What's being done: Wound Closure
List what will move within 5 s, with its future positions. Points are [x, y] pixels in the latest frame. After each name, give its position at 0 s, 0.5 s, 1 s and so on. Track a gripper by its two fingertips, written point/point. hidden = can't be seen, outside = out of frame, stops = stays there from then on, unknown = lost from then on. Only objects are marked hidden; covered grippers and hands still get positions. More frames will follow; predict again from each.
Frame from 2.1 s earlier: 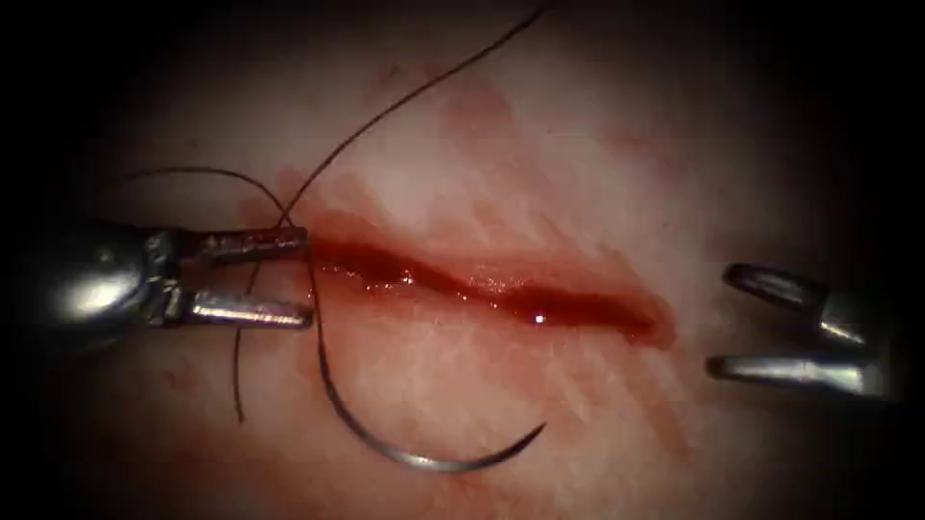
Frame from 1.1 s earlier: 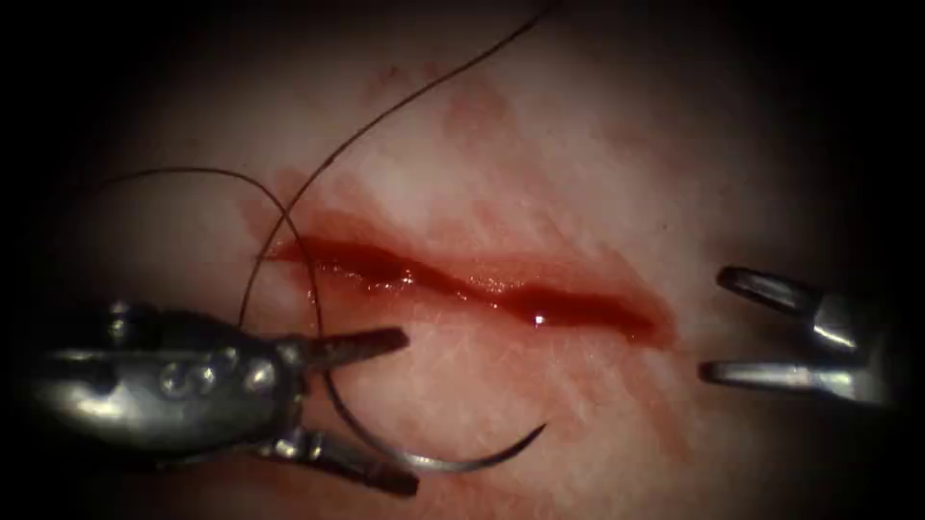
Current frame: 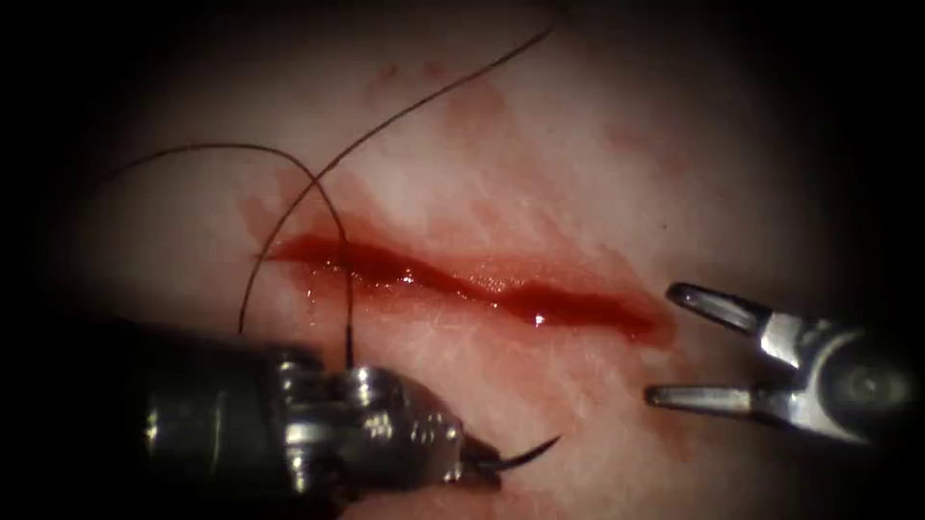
curved suture needle: [429, 441] [450, 407] [470, 374] [476, 374] [478, 382] [482, 378] [493, 357] [508, 326] [523, 295] [481, 280] [464, 251]
dark suture thread: [312, 179] [346, 132] [379, 85] [379, 73] [370, 70] [364, 57] [361, 54] [361, 59] [361, 65] [422, 130] [419, 133]
left gripper: [499, 455]/[497, 478] [517, 441]/[510, 470] [535, 427]/[522, 461] [540, 435]/[525, 470] [542, 448]/[525, 483] [543, 454]/[522, 487] [550, 429]/[526, 475] [562, 385]/[535, 454] [574, 341]/[543, 432] [539, 363]/[529, 396] [525, 337]/[515, 373]
right gripper: [669, 292]/[646, 394] [621, 260]/[605, 351] [572, 227]/[563, 308] [525, 213]/[521, 291] [479, 204]/[480, 281] [453, 208]/[454, 254] [458, 194]/[458, 222] [480, 166]/[478, 190] [502, 137]/[499, 157] [512, 117]/[488, 198] [503, 142]/[483, 225]

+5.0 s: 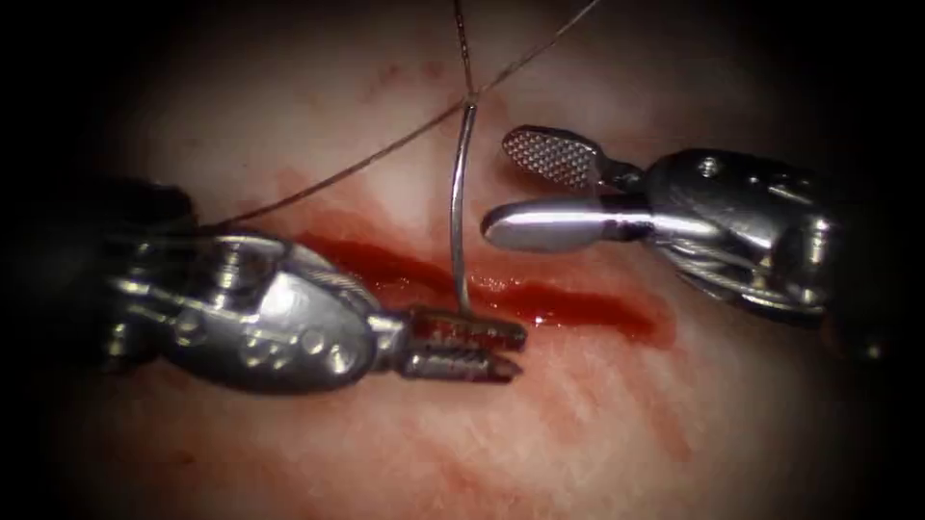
curved suture needle: [464, 251] [476, 262] [495, 278] [479, 260] [455, 233] [425, 198] [374, 134] [354, 118] [331, 127] [334, 126] [337, 122]
dark suture thread: [419, 133] [443, 140] [477, 161] [457, 170] [424, 175] [373, 171] [253, 133] [238, 116] [224, 142] [221, 152] [218, 157]
left gripper: [525, 337]/[515, 373] [528, 352]/[516, 386] [539, 376]/[524, 408] [504, 374]/[481, 422] [456, 364]/[424, 432] [406, 360]/[371, 436] [348, 374]/[334, 413] [345, 364]/[341, 383] [319, 313]/[317, 338] stops
right gripper: [503, 142]/[483, 225] [499, 154]/[483, 229] [477, 168]/[468, 237] [449, 152]/[442, 205] [420, 128]/[415, 164] [388, 96]/[383, 117] [341, 29]/[335, 48] [311, 32]/[308, 56] [272, 58]/[273, 87] stops

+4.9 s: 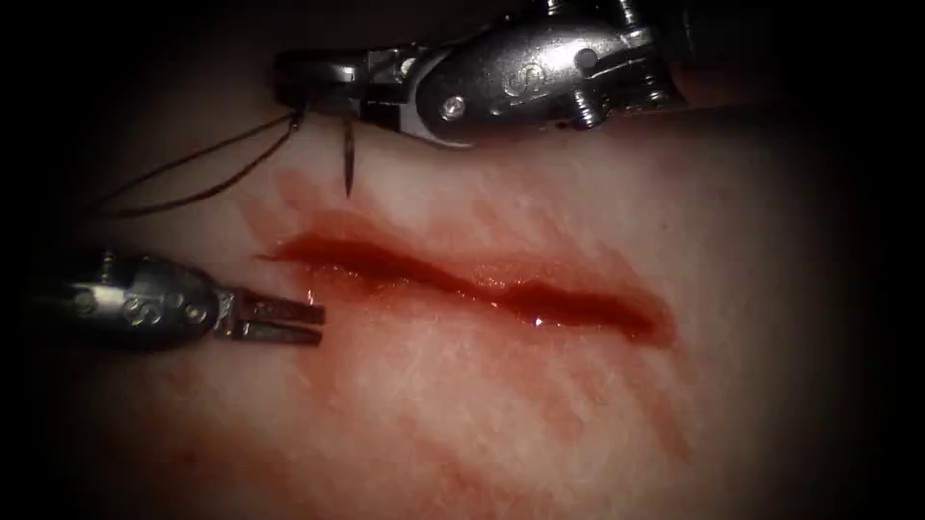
curved suture needle: [337, 123] [340, 121] [338, 123] [337, 145] [340, 175] [344, 211] [351, 195] [348, 232] [345, 222] [342, 200] [342, 188]
dark suture thread: [218, 156] [217, 159] [214, 170] [221, 180] [238, 195] [267, 224] [275, 191] [299, 232] [290, 218] [274, 190] [273, 172]
left gripper: [324, 313]/[319, 338] [324, 315]/[319, 339] [319, 315]/[317, 335] [317, 316]/[314, 334] [318, 316]/[315, 334] [318, 318]/[317, 334] [319, 318]/[317, 334] [316, 317]/[314, 332] [320, 318]/[318, 335] [326, 321]/[324, 338] [337, 329]/[334, 346]
right gripper: [276, 62]/[276, 91] [280, 59]/[280, 90] [277, 68]/[279, 98] [274, 93]/[275, 123] [275, 126]/[276, 155] [277, 166]/[279, 195] [314, 131]/[311, 162] [297, 189]/[295, 218] [290, 173]/[289, 203] [286, 139]/[286, 169] [291, 122]/[290, 153]

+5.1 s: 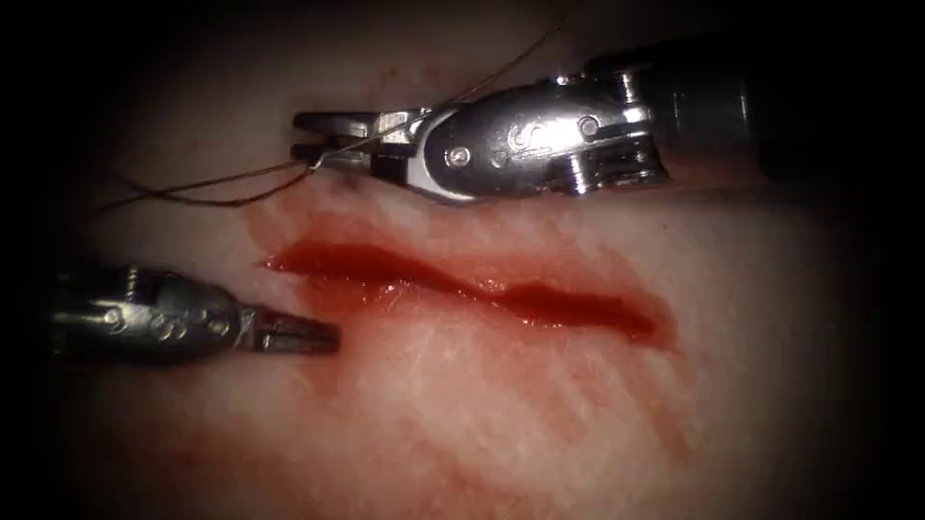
curved suture needle: [343, 188] [341, 183] [344, 179] [343, 179] [339, 186] [339, 191] [347, 185] [353, 169] [356, 158] stops
dark suture thread: [275, 169] [275, 139] [287, 133] [303, 136] [316, 144] [322, 148] [324, 146] [318, 132] [316, 121] [317, 112] [318, 103]
right gripper: [293, 121]/[292, 152] [296, 101]/[293, 126] [300, 86]/[298, 108] [303, 82]/[300, 102] [300, 92]/[297, 112] [301, 102]/[298, 121] [315, 90]/[311, 110] [324, 65]/[320, 85] [328, 49]/[323, 68] [323, 46]/[319, 63] [318, 43]/[315, 59]

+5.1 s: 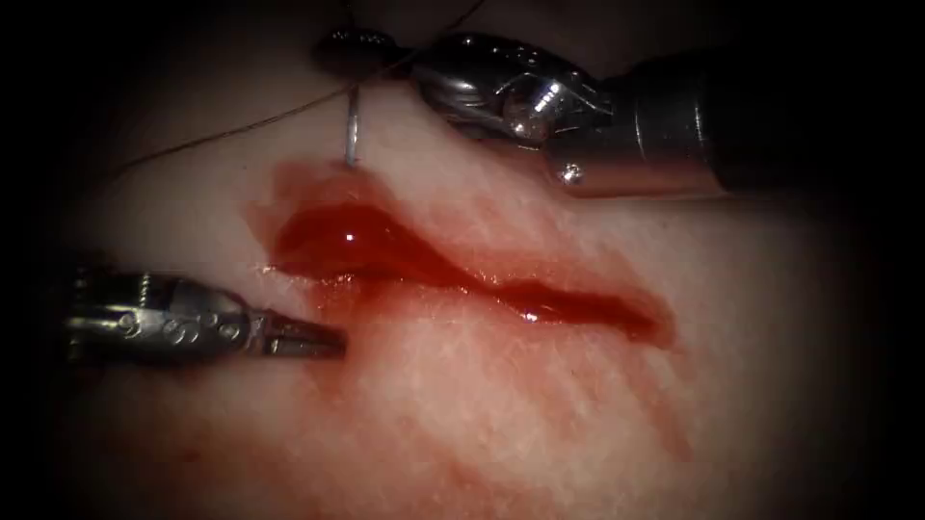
curved suture needle: [351, 152] [343, 164] [341, 176] [342, 194] [344, 214] [347, 209] [349, 216] [348, 235] [345, 239] [345, 238] [343, 251]
dark suture thread: [318, 101] [312, 106] [314, 114] [324, 125] [335, 137] [341, 110] [349, 107] [347, 146] [334, 175] [337, 178] [340, 180]
left gripper: [345, 337]/[344, 352] [345, 337]/[344, 352] [345, 337]/[344, 352] [345, 337]/[343, 352] [344, 337]/[343, 352] [343, 337]/[342, 352] [343, 337]/[341, 353] [336, 339]/[335, 354] [332, 327]/[331, 356] [347, 297]/[345, 359] [359, 288]/[355, 372]
right gripper: [317, 42]/[314, 58] [304, 64]/[300, 80] [302, 85]/[298, 100] [318, 109]/[300, 134] [338, 133]/[303, 170] [317, 109]/[301, 134] [310, 110]/[304, 129] [331, 137]/[315, 171] [362, 143]/[334, 197] [387, 145]/[363, 202] [406, 148]/[386, 207]

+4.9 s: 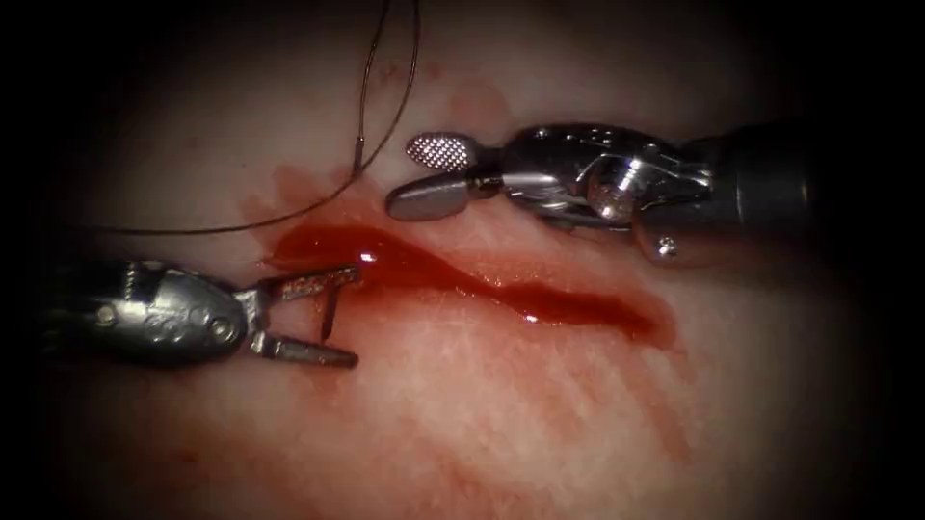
curved suture needle: [344, 237] [340, 306] [337, 374] [329, 397] [309, 239] [329, 142] [427, 253] [439, 273] [445, 281] [442, 283] [402, 268]
dark suture thread: [340, 181] [339, 179] [339, 177] [346, 175] [372, 161] [361, 133] [376, 176] [378, 184] [381, 184] [383, 181] [383, 176]
left gripper: [358, 273]/[356, 361] [359, 348]/[352, 417] [359, 423]/[349, 473] [357, 451]/[345, 487] [347, 291]/[342, 338] [382, 195]/[380, 249] [477, 342]/[470, 384] [485, 364]/[477, 403] [490, 375]/[481, 413] [475, 378]/[465, 415] [379, 340]/[368, 381]
right gripper: [406, 147]/[386, 207] [404, 148]/[384, 209] [402, 149]/[383, 211] [419, 166]/[404, 231] [496, 241]/[497, 316] [497, 269]/[500, 346] [499, 224]/[502, 276] [479, 218]/[482, 249] [440, 221]/[442, 245] [405, 227]/[405, 245] [385, 214]/[384, 234]

